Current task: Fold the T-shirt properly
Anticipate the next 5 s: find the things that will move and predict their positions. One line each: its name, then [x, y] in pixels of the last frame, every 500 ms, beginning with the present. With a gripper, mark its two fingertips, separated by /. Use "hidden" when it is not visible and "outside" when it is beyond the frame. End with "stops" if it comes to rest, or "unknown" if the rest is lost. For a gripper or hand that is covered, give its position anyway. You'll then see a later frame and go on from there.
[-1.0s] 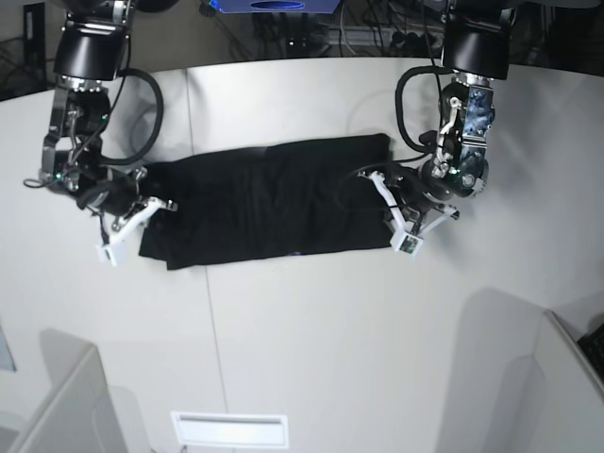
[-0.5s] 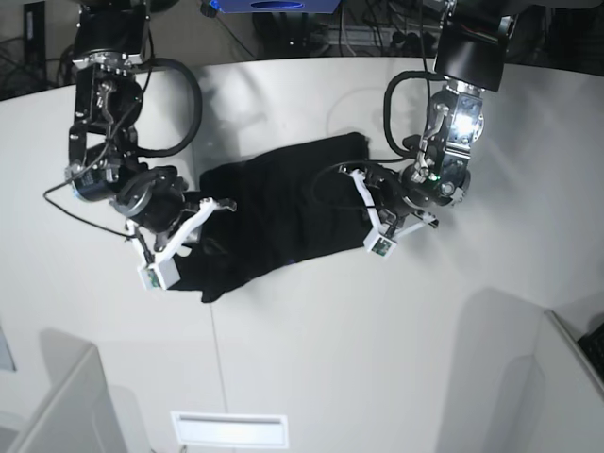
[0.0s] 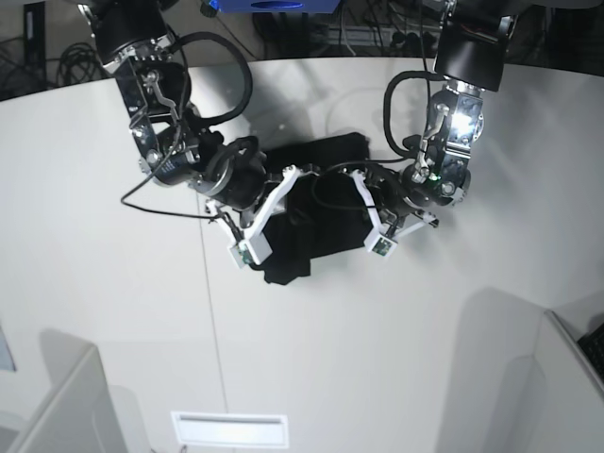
black T-shirt with orange and purple print: [306, 203] [315, 201] [316, 198] [317, 197] [318, 194] [318, 194] [318, 194] [317, 194] [317, 193] [342, 189] [326, 172]
robot's left gripper: [356, 211]/[356, 210] [357, 210]/[357, 210] [430, 203]/[430, 203] [493, 184]/[493, 184] [500, 176]/[499, 176] [430, 182]/[430, 182] [405, 188]/[373, 185] [363, 200]/[325, 194] [332, 203]/[325, 202] [360, 216]/[354, 211] [349, 211]/[349, 202]
robot's right gripper: [307, 226]/[302, 227] [339, 213]/[335, 214] [345, 210]/[312, 212] [384, 201]/[351, 208] [364, 227]/[342, 237] [254, 197]/[254, 198] [233, 176]/[233, 176] [232, 175]/[232, 175] [191, 165]/[191, 165] [163, 148]/[162, 148] [162, 150]/[162, 150]

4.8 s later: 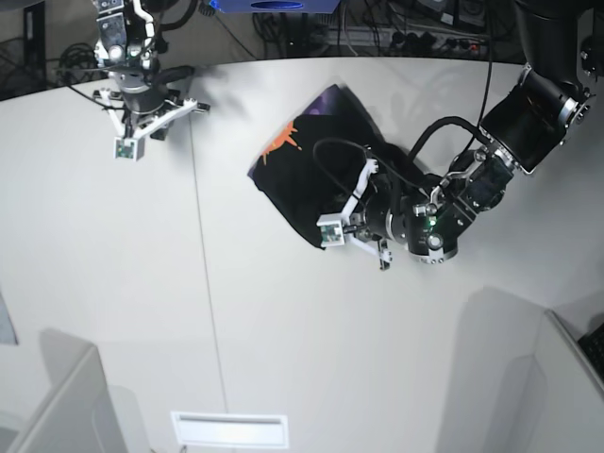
black T-shirt with orange and purple print: [330, 170] [320, 176] [286, 150] [279, 161] [276, 171] [276, 179] stops
robot's left gripper: [340, 203]/[338, 194] [326, 215]/[327, 205] [277, 184]/[279, 175] [270, 199]/[272, 190] [252, 288]/[250, 241] [371, 310]/[363, 295] [473, 169]/[472, 169] [457, 44]/[457, 44] outside outside [399, 11]/[399, 11]
robot's right gripper: [161, 144]/[161, 143] [162, 150]/[162, 150] [162, 150]/[162, 150] [165, 149]/[165, 149] [170, 145]/[170, 145] [166, 138]/[165, 138] [152, 120]/[152, 120] [151, 45]/[151, 45] outside outside outside

